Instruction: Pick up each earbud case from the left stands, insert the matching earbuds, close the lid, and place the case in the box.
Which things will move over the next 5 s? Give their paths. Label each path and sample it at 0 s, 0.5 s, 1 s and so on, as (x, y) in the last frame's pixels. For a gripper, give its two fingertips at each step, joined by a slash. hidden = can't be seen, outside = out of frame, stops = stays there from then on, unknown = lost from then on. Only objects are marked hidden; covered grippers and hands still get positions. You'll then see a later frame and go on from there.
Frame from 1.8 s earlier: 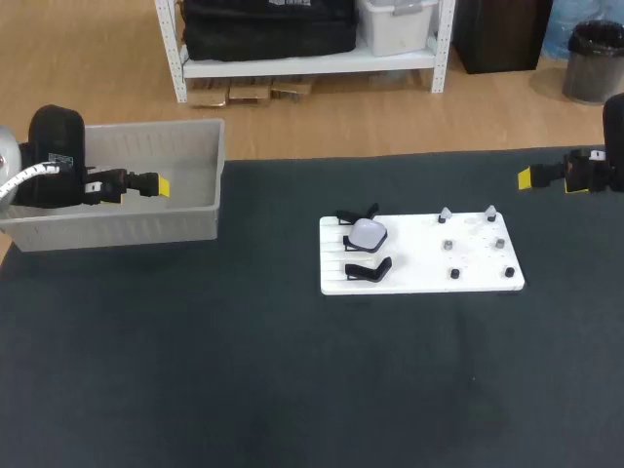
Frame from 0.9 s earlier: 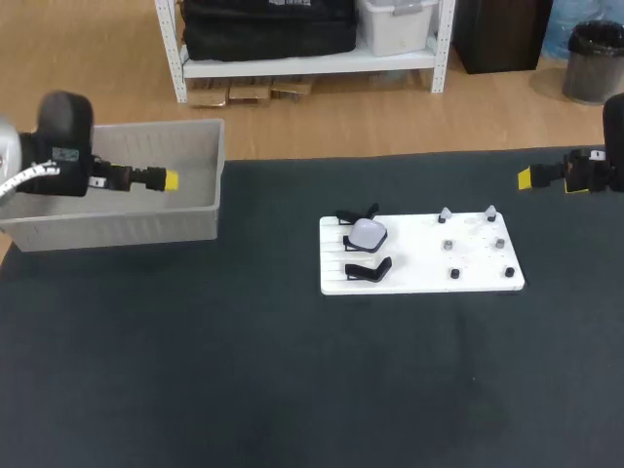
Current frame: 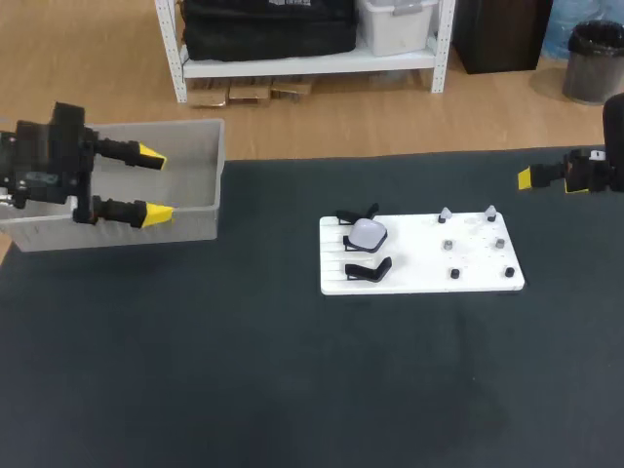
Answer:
robot's left gripper: (166, 164)/(171, 211) (233, 182)/(237, 228) (288, 194)/(291, 236) (303, 201)/(306, 241) (335, 204)/(339, 242) (354, 214)/(358, 248) (363, 222)/(366, 247) (366, 229)/(368, 246) (368, 234)/(369, 243) stops

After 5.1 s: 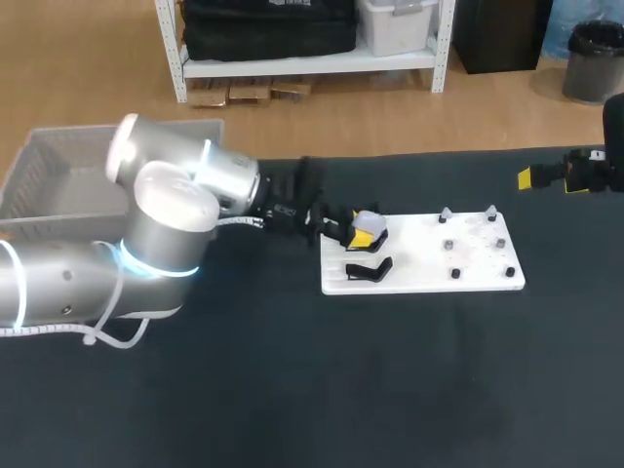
lavender earbud case: (369, 225) (371, 205) (390, 183) (405, 184) (410, 186) (409, 189) (393, 170) (380, 150) (377, 140) (372, 136) (370, 135)
robot's left gripper: (370, 230)/(371, 239) (371, 209)/(372, 219) (391, 185)/(392, 196) (410, 183)/(410, 195) (414, 190)/(414, 202) (411, 196)/(411, 207) (397, 175)/(397, 185) (386, 156)/(387, 166) (383, 147)/(384, 156) (378, 140)/(380, 150) (375, 141)/(377, 151)
robot's right gripper: (523, 183)/(567, 187) (519, 189)/(563, 191) (461, 200)/(506, 198) (435, 206)/(478, 201) (428, 202)/(469, 198) (429, 197)/(471, 193) (463, 196)/(509, 187) (478, 199)/(528, 182) (482, 213)/(536, 195) (478, 214)/(531, 197) (485, 217)/(518, 207)

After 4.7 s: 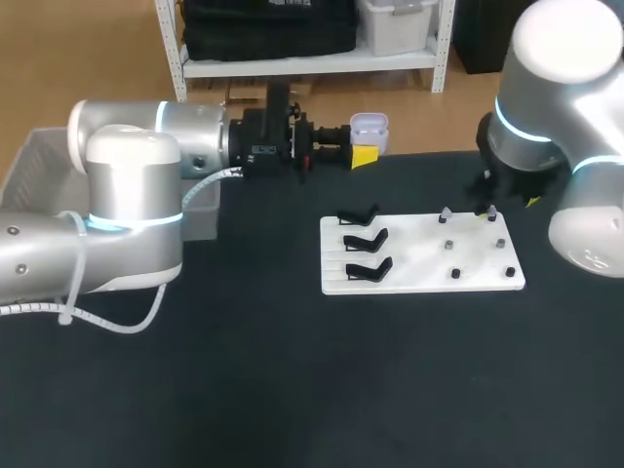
lavender earbud: (491, 213) (491, 213) (491, 213) (491, 213) (492, 212) (492, 211) (491, 190) (486, 177) (481, 171) (464, 159) (438, 143)
robot's right gripper: (486, 214)/(527, 202) (485, 218)/(515, 209) (482, 220)/(507, 214) (486, 217)/(507, 213) (490, 217)/(501, 215) (491, 214)/(500, 211) (489, 192)/(499, 190) (478, 177)/(489, 175) (479, 173)/(491, 171) (454, 156)/(466, 159) (443, 146)/(454, 150)

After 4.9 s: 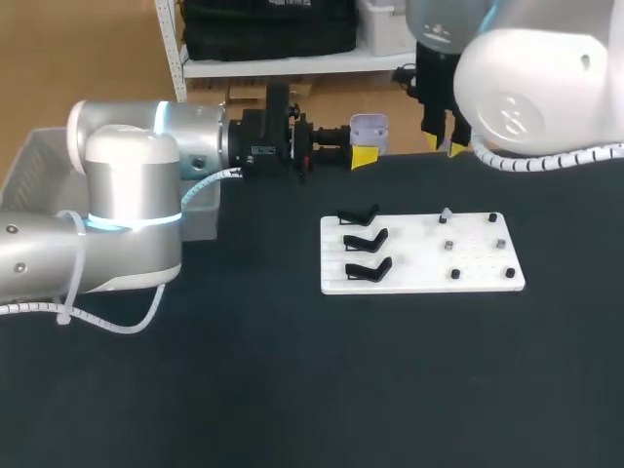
lavender earbud: (444, 146) (414, 130) (384, 113) (375, 126) (376, 129) stops
robot's right gripper: (444, 148)/(456, 152) (421, 111)/(432, 116) (383, 111)/(394, 114) (374, 124)/(385, 127) (375, 126)/(385, 129) (373, 127)/(384, 130) (375, 133)/(385, 136) (356, 117)/(383, 124) (372, 105)/(434, 125) (422, 125)/(490, 145) (435, 140)/(501, 160)

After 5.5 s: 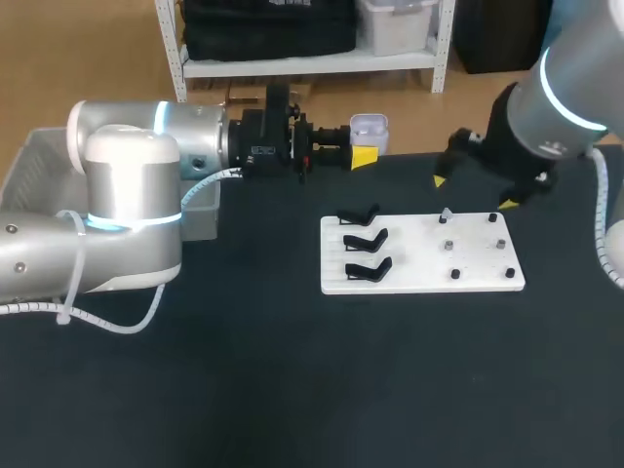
lavender earbud: (446, 214) (446, 214) (446, 214) (446, 214) (446, 214) (446, 214) (449, 208) (454, 198) (456, 185) (439, 161) (419, 137)
robot's right gripper: (444, 183)/(501, 202) (431, 202)/(483, 221) (425, 201)/(476, 219) (424, 207)/(466, 223) (435, 215)/(458, 224) (441, 218)/(458, 225) (444, 219)/(453, 223) (446, 208)/(455, 211) (454, 186)/(464, 188) (444, 160)/(455, 162) (414, 138)/(426, 138)

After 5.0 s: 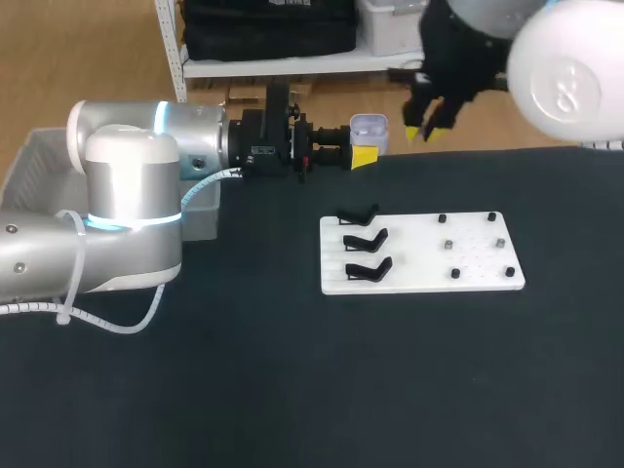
lavender earbud: (419, 137) (370, 118) (363, 125) (365, 128) (362, 128) (361, 132) (361, 132) (362, 133) (362, 133) (362, 133) hidden
robot's right gripper: (414, 138)/(426, 138) (364, 117)/(375, 115) (358, 125)/(368, 122) (361, 130)/(372, 128) (357, 128)/(368, 126) (357, 135)/(368, 133) (356, 135)/(367, 132) (353, 133)/(371, 129) (354, 93)/(374, 89) (369, 104)/(388, 102) (367, 119)/(388, 117)

